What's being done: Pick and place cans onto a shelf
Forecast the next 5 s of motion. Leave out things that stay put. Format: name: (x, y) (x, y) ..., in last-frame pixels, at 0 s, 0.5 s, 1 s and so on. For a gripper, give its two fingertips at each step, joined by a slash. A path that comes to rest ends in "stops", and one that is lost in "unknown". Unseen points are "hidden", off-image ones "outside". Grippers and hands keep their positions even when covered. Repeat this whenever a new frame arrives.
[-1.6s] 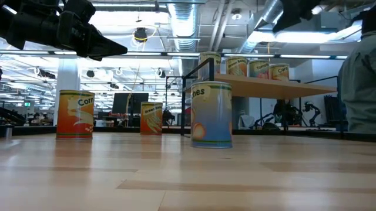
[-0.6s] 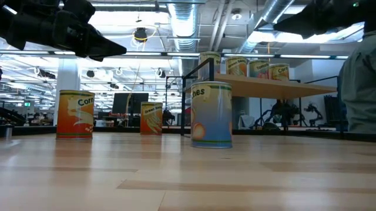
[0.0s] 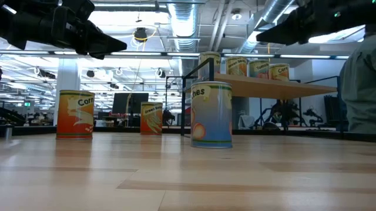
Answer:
orange corn can: (75, 115) (75, 115) (75, 115) (75, 115) (75, 115) (75, 115) (75, 115) (75, 115) (75, 115) (103, 96) (150, 64)
robot's left gripper: (126, 46)/(126, 46) (126, 47)/(126, 47) (126, 47)/(126, 47) (126, 47)/(126, 47) (126, 47)/(126, 47) (128, 53)/(128, 53) (141, 62)/(141, 62) (111, 56)/(111, 56) (88, 79)/(86, 78) (86, 97)/(83, 100) (90, 72)/(90, 72)
robot's right gripper: (255, 38)/(255, 38) (264, 43)/(264, 44) (265, 56)/(265, 56) (265, 60)/(265, 61) (271, 41)/(271, 41) (290, 37)/(289, 38) (290, 49)/(289, 49) (292, 63)/(291, 63) (297, 76)/(295, 76) (299, 81)/(297, 81) (299, 82)/(298, 82)

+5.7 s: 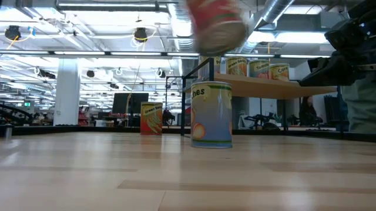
orange corn can: (216, 19) (256, 62) (272, 87) (271, 98) (270, 110) (269, 115) stops
robot's left gripper: outside (254, 40)/(254, 40) (261, 60)/(261, 60) (269, 71)/(269, 71) (274, 36)/(274, 35) (243, 24)/(243, 24) (162, 12)/(162, 12) (119, 40)/(119, 40) (111, 50)/(111, 50) (111, 46)/(111, 46) (111, 52)/(111, 52)
robot's right gripper: (299, 83)/(298, 83) (300, 84)/(298, 83) (300, 85)/(299, 85) (302, 87)/(300, 87) (302, 88)/(300, 88) (302, 89)/(301, 89) (303, 90)/(301, 89) (300, 91)/(299, 91) (301, 92)/(299, 91) (297, 82)/(296, 81) (289, 42)/(288, 44)

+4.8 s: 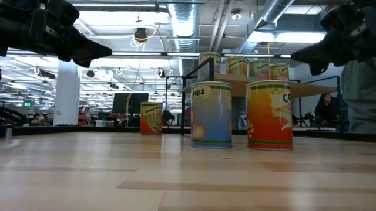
orange corn can: (269, 115) (269, 115) (269, 115) (272, 111) (285, 92) (298, 73) (307, 47) (304, 57) (302, 66) (302, 68) (300, 70)
robot's left gripper: (111, 52)/(111, 52) (111, 53)/(111, 53) (110, 56)/(110, 56) (110, 56)/(110, 56) (110, 57)/(110, 57) (110, 57)/(110, 57) (110, 57)/(110, 57) (110, 59)/(110, 59) stops
robot's right gripper: (291, 55)/(290, 56) (290, 29)/(290, 29) (280, 40)/(277, 42) (285, 80)/(273, 79) (270, 91)/(269, 90) (296, 39)/(295, 39) (300, 23)/(300, 23) (296, 35)/(296, 35) (299, 50)/(299, 50) (298, 53)/(298, 53) (296, 58)/(296, 58)

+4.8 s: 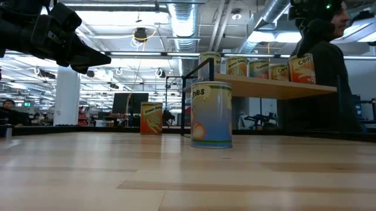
blue peaches can: (211, 115) (211, 115) (211, 115) (211, 115) (211, 115) (211, 115) (211, 115) (211, 115) (201, 110) (228, 23) (223, 51)
robot's left gripper: (110, 60)/(110, 60) (110, 60)/(110, 60) (109, 62)/(109, 62) (109, 64)/(109, 64) (113, 46)/(113, 46) (165, 38)/(164, 37) (209, 63)/(206, 60) (211, 88)/(210, 91) (202, 75)/(202, 75) outside (226, 31)/(226, 31)
robot's right gripper: (298, 56)/(297, 56) (293, 57)/(293, 56) (297, 50)/(297, 50) (279, 25)/(279, 25) (271, 18)/(271, 18) (278, 19)/(278, 19) (279, 17)/(279, 17) (277, 19)/(277, 19) stops

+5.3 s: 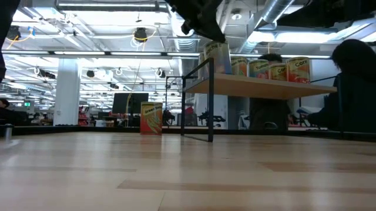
green beans can: (152, 118) (152, 118) (152, 118) (152, 118) (152, 118) (152, 118) (150, 114) (157, 96) (224, 96) (247, 105) (239, 116)
robot's left gripper: (223, 40)/(223, 40) (220, 42)/(221, 42) (215, 21)/(216, 21) (170, 21)/(170, 21) (148, 79)/(148, 80) (155, 104)/(155, 107) (154, 104)/(154, 104) (144, 70)/(144, 70) (218, 57)/(218, 57) (250, 74)/(250, 74) (244, 80)/(245, 81)
robot's right gripper: (278, 22)/(278, 22) (278, 22)/(278, 22) (278, 24)/(278, 24) (279, 27)/(279, 27) (279, 26)/(279, 26) (279, 26)/(279, 26) (279, 26)/(279, 26) (279, 26)/(279, 27) (279, 26)/(279, 26) (280, 29)/(279, 29) (280, 30)/(279, 30)

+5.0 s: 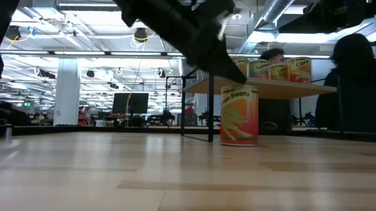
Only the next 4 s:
green beans can: (239, 116) (239, 116) (239, 116) (239, 116) (239, 116) (240, 116) (241, 117) (251, 117) (257, 117)
robot's left gripper: (244, 80)/(245, 81) (210, 28)/(210, 28) (146, 38)/(146, 38) (133, 61)/(133, 61) (134, 64)/(134, 64) (133, 68)/(133, 68) (132, 71)/(132, 71) stops
robot's right gripper: (280, 30)/(279, 30) (277, 36)/(277, 36) (259, 14)/(258, 15) (255, 40)/(253, 42) (243, 77)/(240, 77) (227, 82)/(228, 83) (224, 91)/(226, 91) (248, 85)/(248, 85) (255, 66)/(256, 66)

